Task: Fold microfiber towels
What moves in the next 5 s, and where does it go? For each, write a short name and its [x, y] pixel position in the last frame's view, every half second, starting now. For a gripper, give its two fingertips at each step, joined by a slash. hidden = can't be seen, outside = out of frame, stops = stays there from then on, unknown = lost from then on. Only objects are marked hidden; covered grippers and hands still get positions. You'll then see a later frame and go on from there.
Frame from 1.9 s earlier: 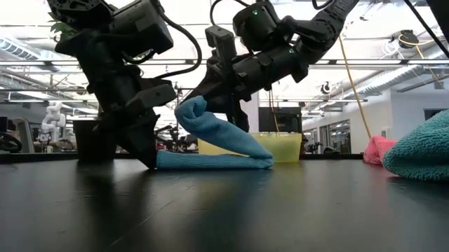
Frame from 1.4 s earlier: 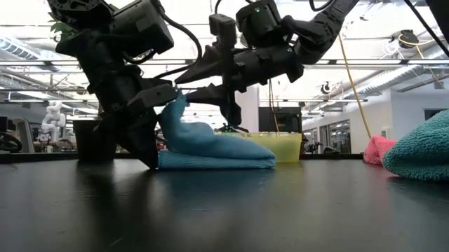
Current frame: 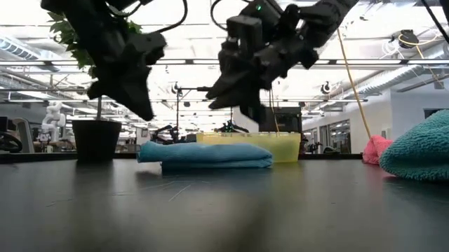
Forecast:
blue microfiber towel: [206, 155] [206, 155] [206, 155] [206, 155] [207, 155] [208, 155] [209, 156] [207, 151] [228, 112] [249, 73] [258, 58]
left gripper: [149, 120]/[152, 118] [156, 131]/[158, 128] [154, 140]/[156, 137] [154, 142]/[156, 139] [156, 146]/[158, 143] [156, 156]/[157, 150] [154, 167]/[153, 160] [153, 167]/[152, 163] [151, 167]/[151, 164] [148, 167]/[150, 165] [147, 167]/[149, 165]
right gripper: [206, 97]/[209, 107] [266, 115]/[272, 119] [255, 124]/[265, 133] [249, 141]/[264, 149] [248, 148]/[265, 155] [248, 151]/[265, 159] [246, 152]/[264, 160] [253, 154]/[257, 156] [257, 99]/[262, 103] [261, 45]/[266, 49] [261, 22]/[265, 27]

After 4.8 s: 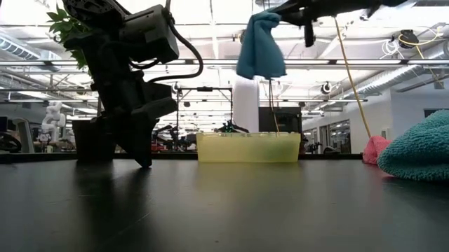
blue microfiber towel: [261, 49] [253, 71] [245, 92] [240, 108] [237, 114] [235, 113] [239, 108] [242, 111] [241, 106] [239, 108] [228, 117]
right gripper: [264, 12]/[268, 17] [256, 37]/[260, 42] [248, 63]/[251, 66] [242, 81]/[245, 85] [237, 89]/[241, 92] [237, 88]/[240, 91] [244, 80]/[247, 84] [242, 84]/[245, 88] [240, 79]/[244, 82] [239, 81]/[243, 85] [226, 90]/[230, 94]

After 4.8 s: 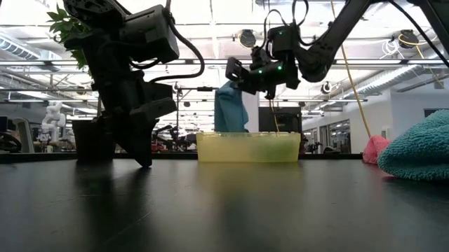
blue microfiber towel: [230, 113] [224, 123] [227, 130] [240, 135] [242, 137] [244, 139] [244, 139] [244, 139] [244, 139] [244, 139] [251, 144]
left gripper: [147, 167]/[149, 165] [147, 167]/[149, 165] [147, 167]/[149, 165] [147, 167]/[149, 165] [147, 167]/[149, 165] [147, 167]/[149, 165] [148, 167]/[151, 165] [154, 162]/[156, 160] stops
right gripper: [230, 85]/[234, 88] [221, 99]/[224, 102] [229, 115]/[231, 118] [243, 122]/[246, 125] [247, 114]/[252, 117] [250, 106]/[257, 109] [241, 89]/[247, 96] [223, 92]/[227, 96] [213, 112]/[216, 114] [216, 126]/[218, 128] [248, 143]/[252, 144]

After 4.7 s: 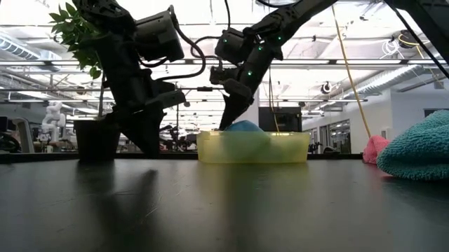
blue microfiber towel: [244, 139] [255, 145] [257, 145] [258, 145] [259, 145] [262, 144] [263, 144] stops
left gripper: [154, 159]/[157, 157] [152, 159]/[155, 157] [151, 159]/[154, 157] [147, 160]/[149, 158] stops
right gripper: [219, 130]/[222, 131] [254, 142]/[257, 142] [233, 122]/[235, 123] [214, 144]/[217, 145] [224, 152]/[227, 153] [238, 156]/[242, 157] [249, 150]/[252, 151] [255, 127]/[258, 128] [276, 144]/[279, 144] [277, 134]/[280, 135] [244, 120]/[247, 121]

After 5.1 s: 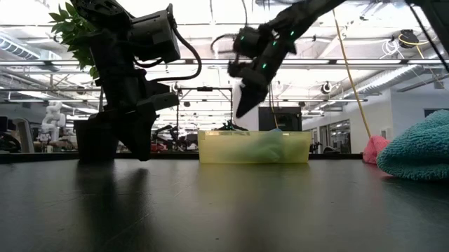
blue microfiber towel: [266, 146] [268, 146] [271, 146] [277, 146] [279, 146] [279, 147] [279, 147] [279, 147] [280, 147] stops
translucent yellow plastic bin: [254, 147] [254, 147] [255, 147] [263, 147] [266, 147] [267, 147] [267, 147] [267, 147] [269, 147] [272, 147] [272, 147]
right gripper: [236, 117]/[239, 118] [243, 138]/[246, 139] [252, 150]/[255, 151] [264, 127]/[267, 128] [275, 126]/[278, 126] [286, 139]/[289, 140] [283, 137]/[287, 138] [282, 139]/[285, 139] [277, 139]/[281, 140] [251, 123]/[254, 124] [245, 149]/[248, 150]

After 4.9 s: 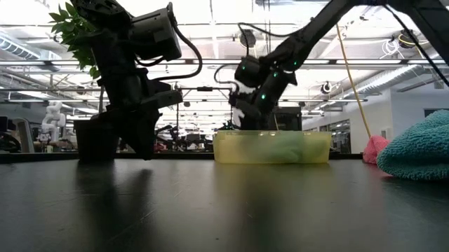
right gripper: [240, 148]/[243, 150] [263, 150]/[267, 150] [268, 128]/[271, 129] [286, 135]/[290, 136] [288, 138]/[292, 139] [286, 137]/[289, 137] [284, 138]/[287, 138] [282, 142]/[286, 143] [266, 138]/[269, 139] [260, 148]/[264, 149] [262, 153]/[265, 153]

